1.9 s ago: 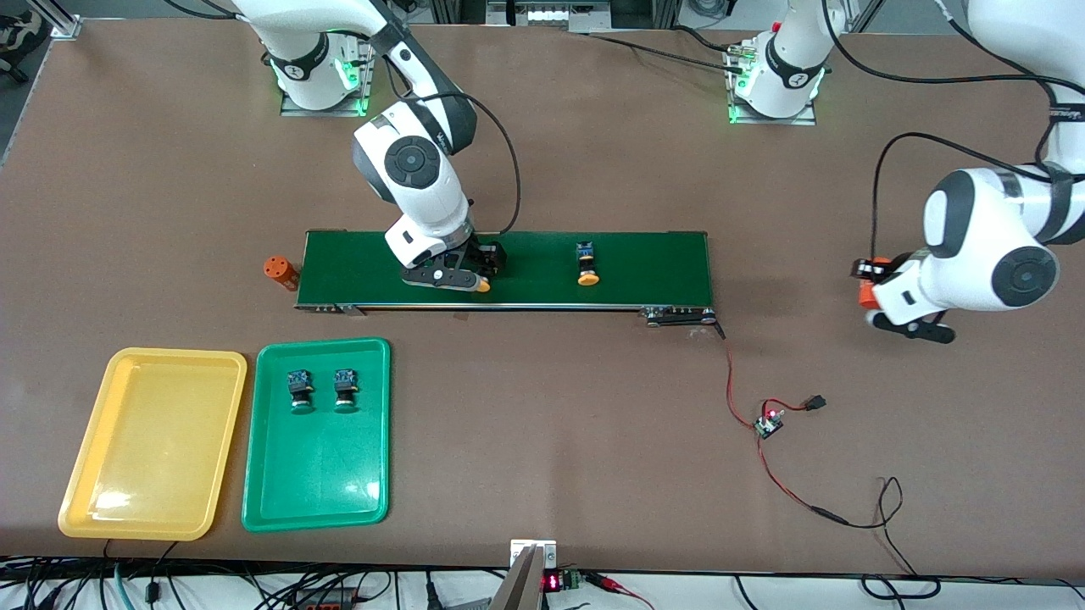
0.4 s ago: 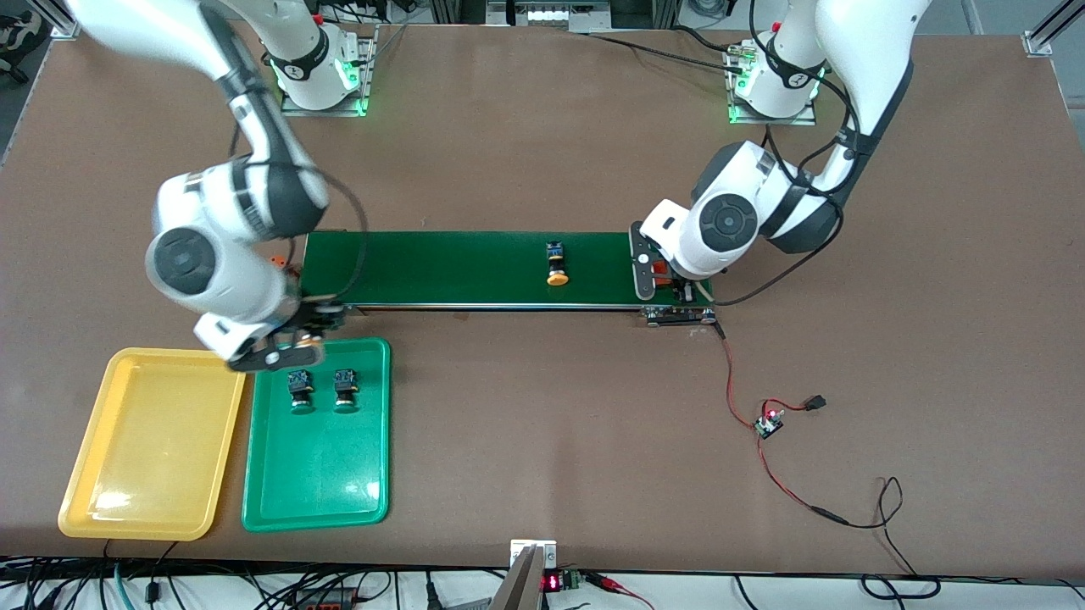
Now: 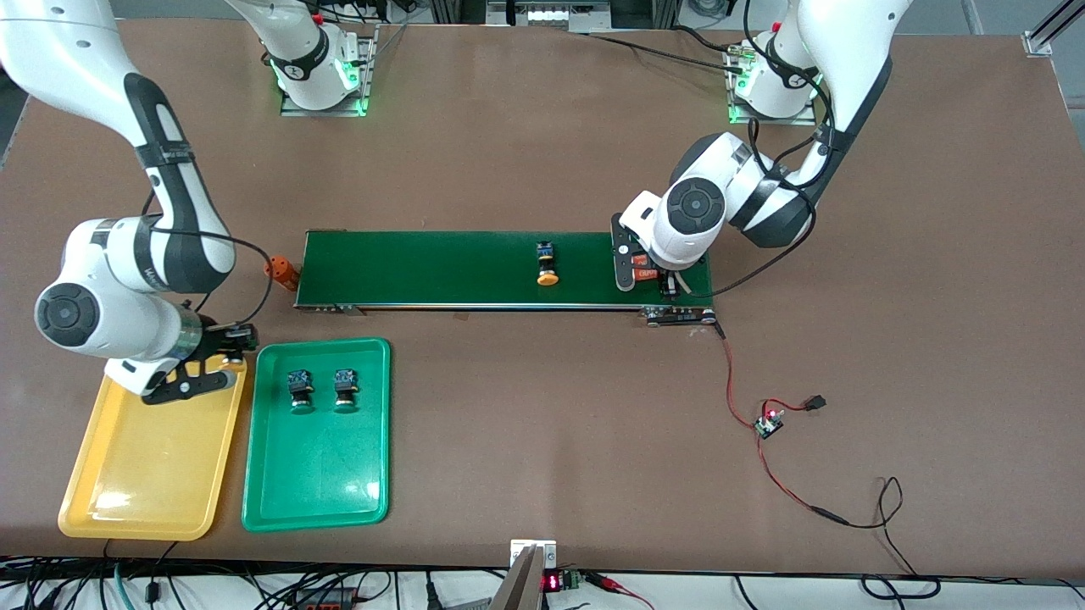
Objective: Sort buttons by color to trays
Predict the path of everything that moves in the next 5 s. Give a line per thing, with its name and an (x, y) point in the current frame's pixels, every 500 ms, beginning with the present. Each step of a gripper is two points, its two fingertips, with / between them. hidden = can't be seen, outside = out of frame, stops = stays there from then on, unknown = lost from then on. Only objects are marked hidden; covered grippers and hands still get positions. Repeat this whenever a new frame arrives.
yellow push button: (225, 347) (160, 365) (150, 377) (154, 391) stops
yellow push button: (546, 264) (534, 264) (523, 264) (512, 264) (500, 264) (488, 264) (476, 264) (464, 264) (454, 264) (444, 264) (431, 266)
orange cylinder: (643, 266) (628, 250) (619, 265) (608, 271) (595, 265) (583, 259) (571, 260) (561, 264) (550, 264) (538, 263) (527, 263)
robot's left gripper: (657, 250)/(662, 287) (688, 239)/(706, 284) (749, 241)/(799, 266) (855, 207)/(915, 209) (882, 187)/(949, 186) (889, 205)/(957, 205) (892, 208)/(962, 211) stops
robot's right gripper: (228, 351)/(249, 346) (156, 375)/(178, 370) (134, 390)/(158, 384) (107, 394)/(163, 380) (163, 327)/(215, 318) (254, 273)/(305, 272) (355, 262)/(402, 260) (401, 255)/(447, 258) (403, 257)/(449, 260) (412, 265)/(455, 268) (425, 271)/(441, 272)

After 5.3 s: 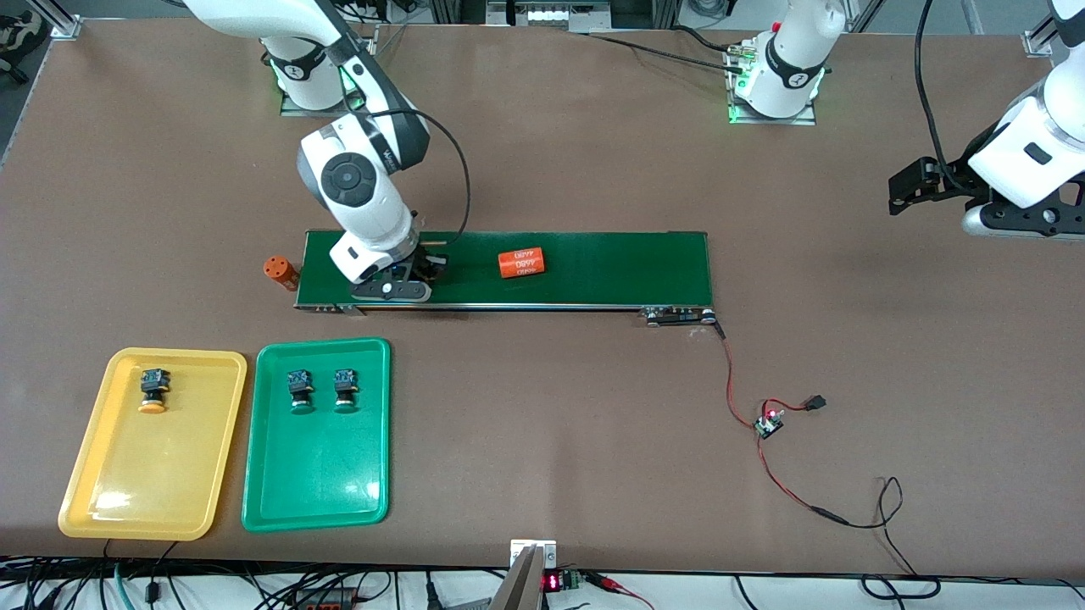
yellow push button: (419, 273) (309, 311) (207, 352) (182, 370) (180, 381) stops
orange cylinder: (520, 263) (509, 263) (498, 263) (488, 263) (477, 263) (465, 263) (454, 263) (442, 263) (431, 263) (419, 262) (406, 261)
robot's right gripper: (412, 281)/(428, 282) (297, 320)/(316, 319) (181, 363)/(199, 360) (166, 382)/(184, 378) (146, 387)/(196, 375) (140, 321)/(200, 319) (74, 188)/(145, 191) (87, 182)/(155, 184) (73, 197)/(144, 199) stops

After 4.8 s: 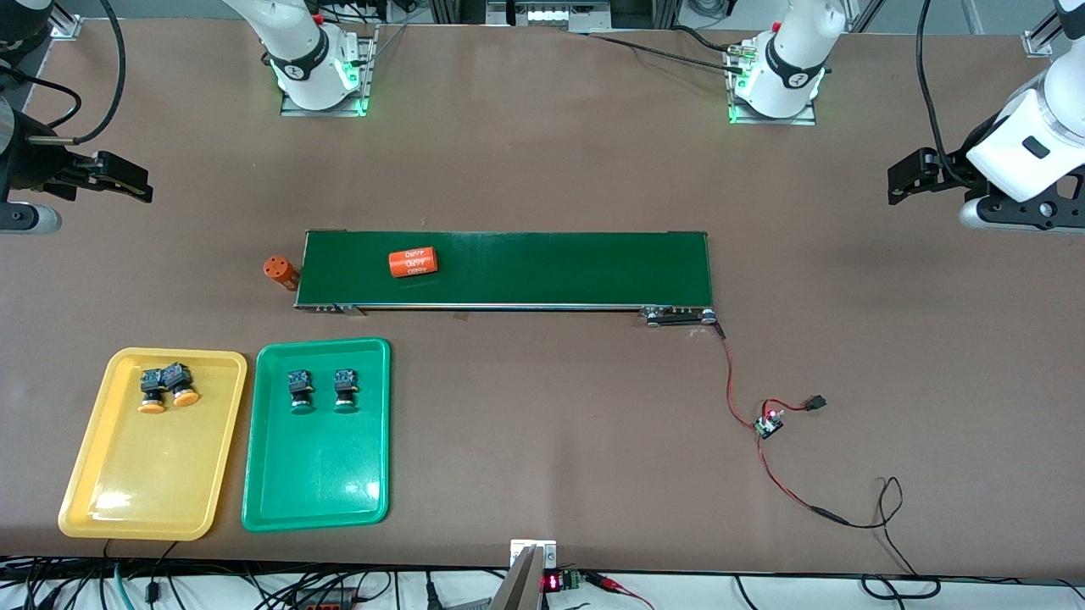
orange cylinder: (412, 261) (401, 261) (389, 261) (379, 261) (368, 261) (357, 261) (345, 261) (333, 261) (321, 261) (309, 261) (295, 261)

